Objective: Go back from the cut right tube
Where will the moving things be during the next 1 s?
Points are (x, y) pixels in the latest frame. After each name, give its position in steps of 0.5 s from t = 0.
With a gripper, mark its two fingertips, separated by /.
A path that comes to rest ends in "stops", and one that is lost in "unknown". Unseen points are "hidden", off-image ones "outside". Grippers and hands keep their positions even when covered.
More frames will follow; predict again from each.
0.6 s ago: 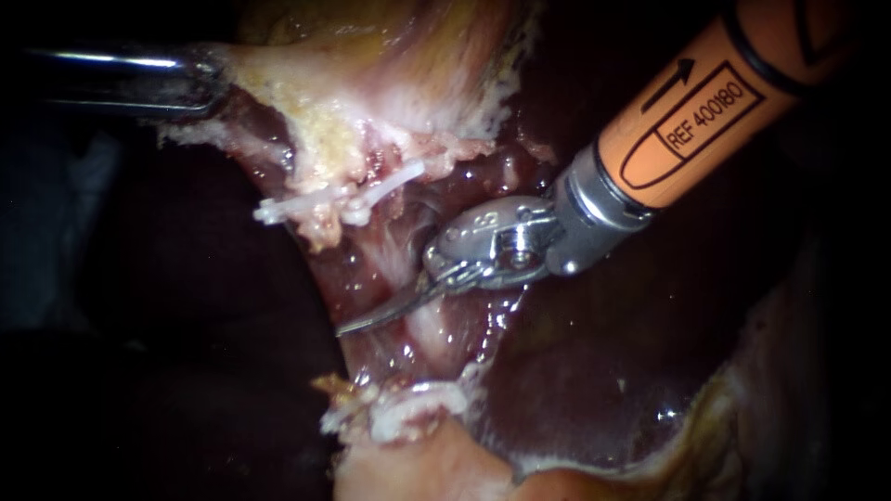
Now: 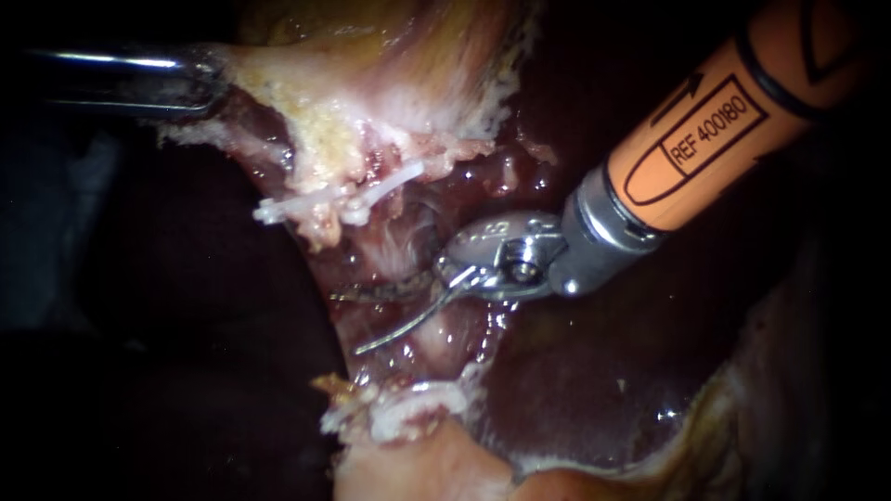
right gripper (curved scissors): (334, 296)/(355, 352) (444, 284)/(452, 356) (554, 248)/(555, 328)

